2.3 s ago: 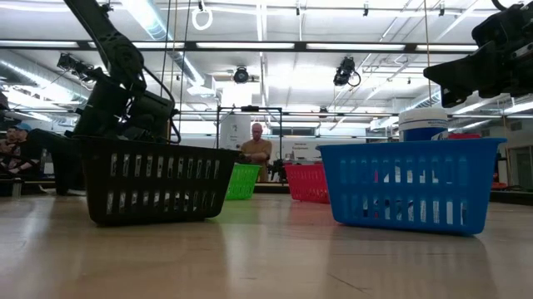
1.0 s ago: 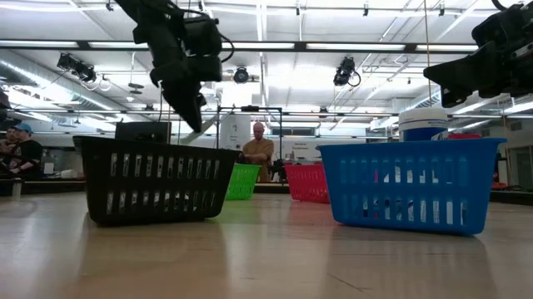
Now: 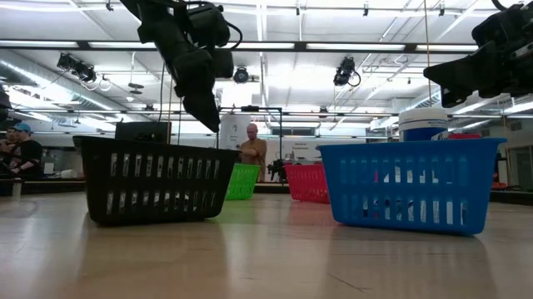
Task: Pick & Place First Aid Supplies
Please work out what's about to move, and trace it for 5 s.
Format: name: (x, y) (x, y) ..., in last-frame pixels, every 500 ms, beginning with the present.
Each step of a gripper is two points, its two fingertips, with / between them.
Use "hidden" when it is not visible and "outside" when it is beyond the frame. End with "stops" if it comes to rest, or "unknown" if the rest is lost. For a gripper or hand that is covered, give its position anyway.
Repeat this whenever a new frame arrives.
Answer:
robot's left gripper: (218, 129)/(218, 121) (198, 124)/(199, 114) (177, 119)/(189, 115) (174, 126)/(187, 124) (152, 145)/(178, 142) (142, 164)/(176, 165) (128, 177)/(164, 178) (129, 188)/(166, 185) (129, 187)/(165, 185) (124, 194)/(161, 193) (129, 196)/(157, 196)

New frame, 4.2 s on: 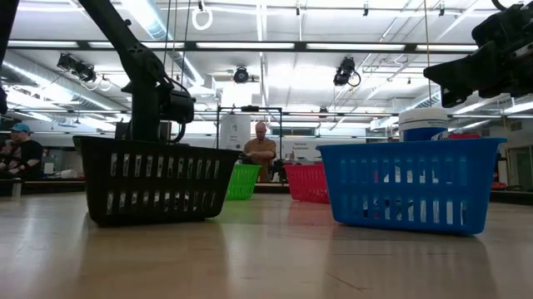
flat white packet: hidden hidden hidden hidden hidden hidden hidden (189, 137) (210, 140) hidden hidden
robot's left gripper: (128, 188)/(164, 186) (124, 196)/(160, 195) (132, 196)/(154, 196) (137, 197)/(152, 196) (139, 197)/(151, 196) (134, 183)/(148, 183) (152, 157)/(166, 155) (180, 142)/(190, 138) (197, 147)/(204, 142) (200, 156)/(207, 151) (187, 152)/(200, 142)

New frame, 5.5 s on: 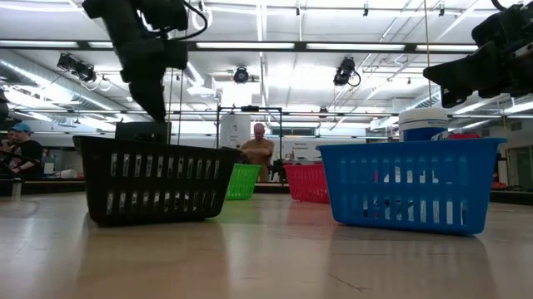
robot's left gripper: (165, 123)/(166, 115) (154, 135)/(136, 133) (149, 156)/(130, 156) (154, 172)/(132, 170) (152, 183)/(131, 181) (157, 183)/(138, 182) (153, 196)/(134, 196) (150, 197)/(137, 197) (147, 197)/(139, 197) (141, 198)/(133, 198) (125, 197)/(117, 195)

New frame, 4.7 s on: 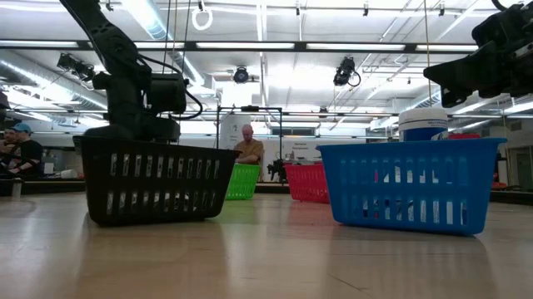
robot's left gripper: (137, 198)/(130, 197) (117, 194)/(109, 192) (120, 180)/(111, 177) (156, 140)/(149, 136) (189, 131)/(184, 127) (199, 150)/(198, 145) (204, 139)/(207, 125) (174, 131)/(182, 125) (150, 148)/(159, 147) (142, 177)/(145, 179) (140, 192)/(140, 195)

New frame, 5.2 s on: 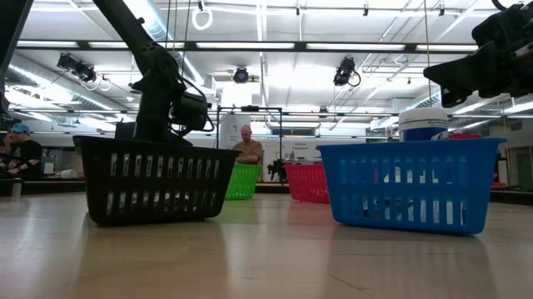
flat white packet: hidden hidden hidden hidden hidden (197, 130) (212, 118) (218, 128) (219, 138) hidden hidden
robot's left gripper: (141, 193)/(140, 196) (142, 195)/(141, 196) (142, 195)/(142, 196) (143, 184)/(142, 185) (151, 166)/(151, 166) (176, 145)/(176, 144) (204, 122)/(205, 120) (210, 133)/(211, 131) (206, 149)/(207, 146) (201, 150)/(202, 145) (203, 140)/(208, 130)

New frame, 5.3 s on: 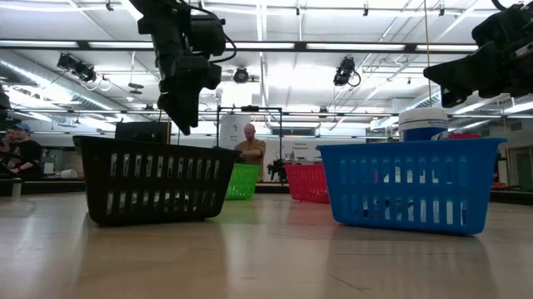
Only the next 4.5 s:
robot's left gripper: (189, 134)/(196, 126) (157, 142)/(164, 139) (121, 172)/(129, 172) (124, 190)/(134, 192) (127, 194)/(136, 196) (129, 195)/(134, 195) (128, 194)/(132, 195) (128, 186)/(132, 186) (138, 166)/(142, 167) (180, 132)/(184, 130)

